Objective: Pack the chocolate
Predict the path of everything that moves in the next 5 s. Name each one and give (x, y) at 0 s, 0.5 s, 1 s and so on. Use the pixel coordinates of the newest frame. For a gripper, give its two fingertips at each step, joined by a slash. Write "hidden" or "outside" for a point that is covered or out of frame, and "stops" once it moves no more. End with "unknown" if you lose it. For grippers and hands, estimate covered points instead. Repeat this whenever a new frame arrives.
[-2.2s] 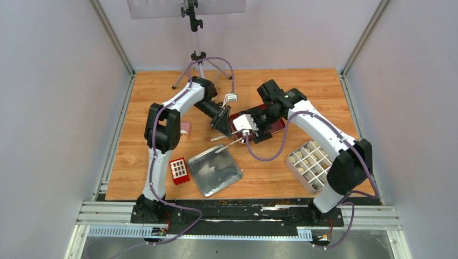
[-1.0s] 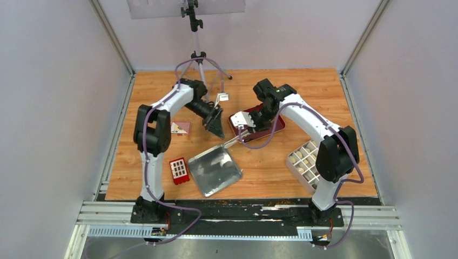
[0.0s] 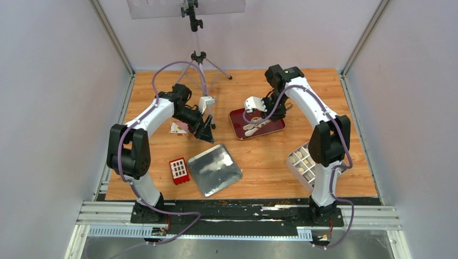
metal tongs with white tips: (267, 120) (266, 121) (264, 123) (262, 123) (262, 121) (275, 125) (307, 136) (338, 149) (369, 163) stops
robot's right gripper: (274, 122)/(272, 117) (273, 122)/(271, 117) (269, 124)/(267, 119) (272, 124)/(269, 119) (273, 123)/(271, 120) (274, 118)/(272, 115) (313, 128)/(313, 125) (359, 156)/(360, 152) (378, 170)/(378, 166) stops

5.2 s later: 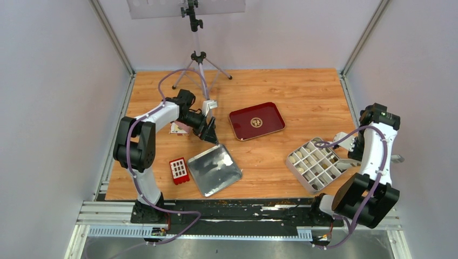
metal tongs with white tips: (368, 160) (331, 148) (295, 137) (277, 134) (272, 139) stops
pink rabbit tin lid with silver underside: (215, 170) (215, 170) (215, 170) (215, 170) (215, 170) (214, 170) (213, 170) (215, 167) (230, 151) (242, 136) (242, 132)
divided tin box of chocolates: (316, 165) (316, 165) (316, 165) (316, 165) (316, 165) (314, 166) (309, 167) (300, 170) (294, 171) (288, 172) (288, 172)
robot's left gripper: (213, 138)/(219, 144) (211, 139)/(218, 145) (187, 130)/(201, 141) (187, 141)/(195, 149) (199, 149)/(201, 152) (202, 148)/(203, 151) (203, 153)/(203, 153) (206, 146)/(206, 146) (215, 128)/(215, 128) (234, 117)/(234, 117) (231, 114)/(231, 114)
robot's right gripper: (377, 167)/(378, 162) (369, 147)/(369, 144) (294, 124)/(293, 121) (282, 139)/(280, 133) (294, 130)/(295, 118) (339, 133)/(350, 127) (351, 159)/(360, 154) (316, 160)/(320, 156) (295, 139)/(300, 134) (270, 110)/(277, 94) (301, 145)/(311, 137)

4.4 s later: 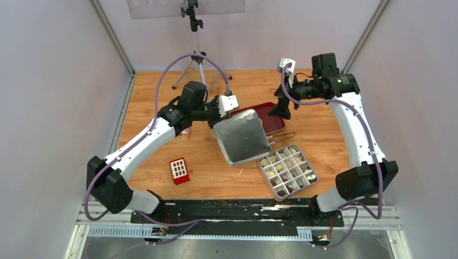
metal tongs with white tips: (270, 141) (270, 141) (270, 141) (270, 141) (270, 141) (270, 141) (269, 139) (269, 132) stops
dark red tray: (257, 121) (257, 121) (257, 121) (257, 121) (257, 121) (257, 121) (257, 121) (257, 115) (258, 110) stops
pink rabbit tin lid with silver underside: (242, 137) (242, 133) (237, 131) (232, 130) (230, 129) (230, 129) (230, 127) (232, 122) (241, 122) (254, 128) (258, 135)
divided tin box of chocolates: (288, 172) (288, 172) (287, 172) (285, 173) (283, 174) (282, 175) (275, 170) (262, 158) (257, 152) stops
robot's left gripper: (231, 117)/(231, 117) (234, 115)/(234, 115) (223, 113)/(223, 113) (220, 112)/(220, 112) (219, 112)/(219, 112) (218, 111)/(218, 111) (220, 110)/(220, 110) (217, 102)/(217, 102) (231, 103)/(231, 103) (242, 111)/(242, 111) (247, 115)/(247, 115)
robot's right gripper: (269, 113)/(275, 95) (301, 142)/(311, 134) (304, 152)/(309, 147) (301, 159)/(305, 155) (299, 156)/(305, 151) (295, 161)/(298, 158) (290, 158)/(290, 158) (278, 150)/(279, 150) (291, 125)/(300, 127) (284, 115)/(290, 101) (277, 137)/(278, 122)

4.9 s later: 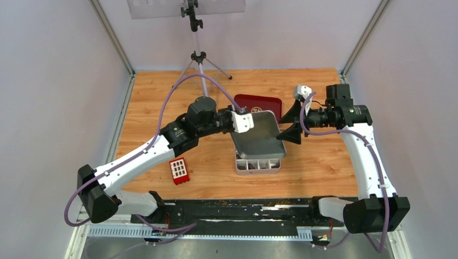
pink rabbit tin lid with silver underside: (258, 135) (258, 131) (258, 127) (257, 148) (259, 143) (259, 149) (262, 154) (259, 152) stops
robot's left gripper: (246, 114)/(246, 114) (247, 111)/(247, 111) (235, 111)/(237, 118) (194, 109)/(203, 120) (203, 117)/(211, 127) (212, 115)/(223, 123) (228, 126)/(239, 132) (226, 136)/(236, 141) (226, 141)/(235, 145) (224, 146)/(234, 149) (234, 149)/(237, 150)
robot's right gripper: (277, 136)/(278, 122) (270, 138)/(272, 129) (268, 133)/(269, 130) (260, 149)/(260, 146) (260, 145)/(260, 143) (260, 151)/(260, 149) (268, 174)/(264, 166) (259, 168)/(255, 155) (261, 176)/(259, 155) (268, 144)/(276, 133) (270, 150)/(277, 148)

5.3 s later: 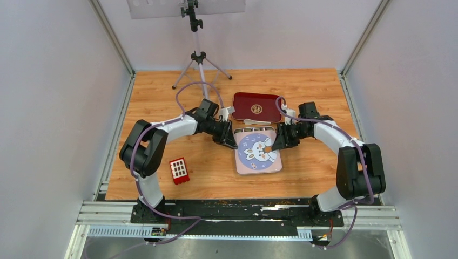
pink rabbit tin lid with silver underside: (258, 152) (257, 143) (258, 140) (258, 138) (257, 136) stops
divided tin box of chocolates: (256, 150) (257, 145) (258, 143) (258, 141) (257, 139) stops
robot's left gripper: (235, 148)/(238, 148) (236, 138)/(238, 138) (238, 134)/(240, 134) (239, 130)/(240, 129) (238, 127)/(239, 127) (231, 130)/(239, 130) (232, 136)/(235, 136) (236, 132)/(236, 132) (233, 125)/(236, 126) (241, 115)/(243, 116) (243, 114)/(245, 114)
robot's right gripper: (271, 149)/(276, 148) (271, 140)/(276, 140) (272, 138)/(277, 139) (273, 137)/(277, 138) (271, 133)/(276, 134) (268, 136)/(278, 138) (271, 143)/(275, 144) (273, 141)/(275, 142) (273, 131)/(278, 132) (266, 122)/(268, 122) (262, 121)/(263, 121)

